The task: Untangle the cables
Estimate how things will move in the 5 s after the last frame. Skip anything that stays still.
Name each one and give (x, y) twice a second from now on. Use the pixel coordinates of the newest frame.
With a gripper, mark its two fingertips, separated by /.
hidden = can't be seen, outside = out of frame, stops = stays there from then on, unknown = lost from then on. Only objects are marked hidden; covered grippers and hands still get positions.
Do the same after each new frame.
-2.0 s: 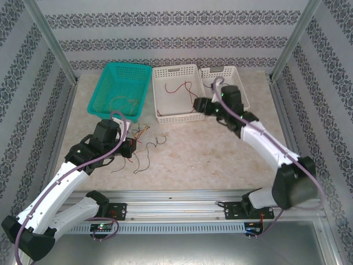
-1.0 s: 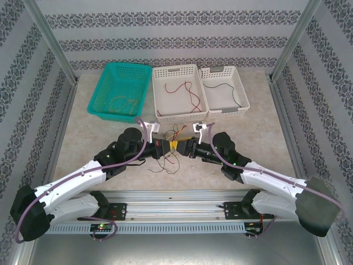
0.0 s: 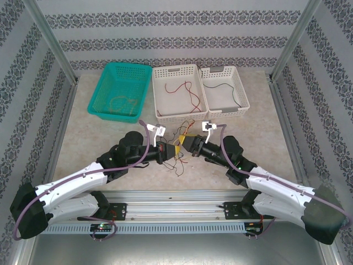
red cable: (184, 141) (183, 144) (183, 145) (184, 144) (191, 140) (198, 136) (218, 136) (207, 129) (193, 117) (184, 106) (175, 94)
black cable: (175, 142) (173, 146) (173, 145) (170, 146) (163, 147) (156, 147) (137, 143) (132, 141) stops
black cable: (178, 159) (178, 159) (178, 159) (177, 158) (173, 156) (168, 153) (149, 157) (147, 159) stops
yellow cable: (180, 142) (181, 141) (181, 141) (178, 141) (169, 140) (160, 139) (139, 130) (132, 124) stops
robot's left gripper: (180, 148)/(180, 148) (179, 148)/(179, 148) (179, 148)/(179, 148) (179, 149)/(179, 149) (174, 147)/(174, 147) (153, 142)/(153, 142) (131, 135)/(131, 135) (134, 139)/(134, 139) stops
robot's right gripper: (179, 135)/(181, 135) (182, 137)/(185, 136) (182, 137)/(184, 136) (180, 138)/(181, 138) (185, 138)/(185, 138) (210, 138)/(210, 138) (232, 138)/(232, 138) (225, 125)/(225, 125) (195, 95)/(195, 95) (184, 78)/(184, 78) (180, 78)/(180, 78)

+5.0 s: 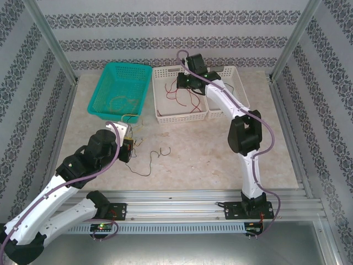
black cable: (133, 142) (133, 142) (133, 141) (137, 141) (148, 143) (163, 144) (164, 143) (166, 143) (169, 142) (172, 141) (175, 137)
black cable: (147, 161) (147, 161) (147, 161) (147, 161) (151, 162) (164, 161) (165, 163) (166, 164) (168, 165) (170, 167) (173, 162)
yellow cable: (132, 125) (132, 125) (132, 126) (136, 128) (154, 137) (169, 138) (171, 138) (172, 139) (170, 146) (164, 156) (164, 157)
robot's left gripper: (132, 140)/(132, 140) (133, 140)/(133, 140) (133, 140)/(133, 140) (135, 140)/(135, 140) (152, 146)/(152, 146) (169, 142)/(169, 142) (174, 144)/(174, 144) (174, 145)/(174, 145) (172, 144)/(175, 144) (169, 145)/(174, 145) (169, 146)/(172, 146)
robot's right gripper: (180, 78)/(180, 78) (179, 85)/(179, 85) (177, 84)/(183, 84) (181, 72)/(190, 72) (184, 134)/(192, 132) (183, 154)/(190, 151) (181, 150)/(188, 145) (173, 151)/(177, 147) (173, 149)/(173, 149) (182, 143)/(182, 143) (191, 139)/(191, 139)

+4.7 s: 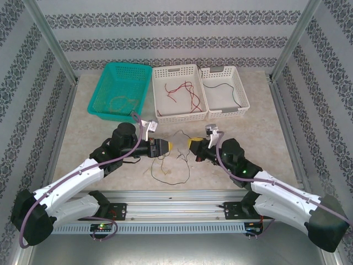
black cable: (173, 141) (176, 134) (180, 128) (183, 120) (183, 114) (184, 112) (189, 113) (181, 112) (165, 94) (164, 83) (168, 74)
black cable: (171, 167) (174, 159) (177, 151) (180, 144) (182, 141) (182, 148) (181, 156) stops
yellow cable: (162, 160) (166, 154) (170, 149) (174, 141) (175, 136) (171, 135) (168, 136) (171, 136) stops
robot's left gripper: (170, 145)/(173, 146) (166, 148)/(171, 148) (156, 159)/(163, 160) (153, 171)/(160, 171) (146, 159)/(153, 159) (138, 150)/(148, 148) (140, 142)/(150, 141) (142, 139)/(153, 139) (141, 142)/(152, 143) (126, 143)/(140, 144) (126, 137)/(141, 138)
robot's right gripper: (188, 139)/(188, 139) (198, 134)/(198, 134) (211, 118)/(211, 118) (206, 107)/(206, 107) (207, 91)/(207, 91) (197, 92)/(197, 92) (192, 95)/(192, 95) (186, 83)/(186, 83) (174, 47)/(174, 47) (146, 37)/(146, 37) (184, 17)/(184, 17)

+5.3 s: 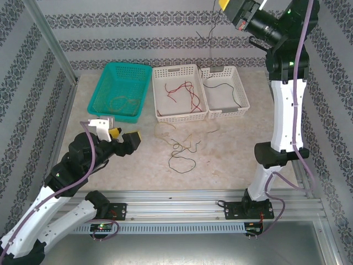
black cable: (211, 55) (210, 49) (213, 49) (217, 54) (220, 59) (224, 63) (230, 52) (229, 54) (225, 68) (223, 81) (220, 94)
robot's right gripper: outside outside (227, 11)/(227, 11) (240, 4)/(240, 4) outside (243, 9)/(243, 9) outside (247, 0)/(247, 0) (233, 38)/(233, 38) (225, 65)/(225, 65) (223, 80)/(226, 81)

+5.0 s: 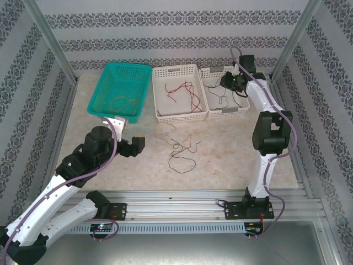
yellow cable: (172, 136) (172, 136) (172, 136) (172, 136) (172, 136) (171, 136) (170, 135) (170, 123) (136, 91) (123, 90) (122, 101)
robot's left gripper: (124, 130)/(143, 137) (125, 131)/(144, 137) (130, 136)/(149, 140) (144, 146)/(161, 145) (153, 139)/(168, 137) (158, 135)/(165, 134) (162, 130)/(162, 130) (157, 115)/(157, 115) (122, 84)/(122, 83) (102, 76)/(102, 75) (109, 90)/(109, 90)
robot's right gripper: (223, 80)/(226, 81) (221, 67)/(230, 70) (199, 102)/(210, 101) (202, 148)/(213, 145) (210, 154)/(227, 149) (223, 148)/(242, 145) (236, 146)/(258, 144) (239, 145)/(262, 145) stops

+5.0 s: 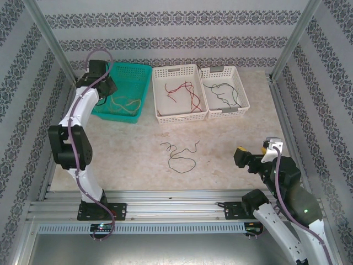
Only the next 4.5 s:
black cable: (180, 156) (180, 156) (180, 156) (180, 156) (180, 156) (180, 156) (180, 156) (180, 154) (179, 149) (179, 146)
robot's left gripper: (108, 88)/(109, 88) (112, 95)/(120, 92) (113, 91)/(129, 85) (131, 136)/(146, 134) (155, 154)/(170, 155) (165, 155)/(180, 157) (171, 147)/(180, 148) (174, 141)/(174, 141) (177, 118)/(177, 118) (183, 117)/(183, 117)
robot's right gripper: (239, 146)/(261, 146) (238, 146)/(260, 146) (238, 146)/(260, 146) (237, 146)/(259, 145) (235, 146)/(257, 145) (234, 147)/(255, 145) (233, 147)/(255, 145) (231, 148)/(252, 146) (214, 143)/(230, 136) (184, 152)/(197, 137)

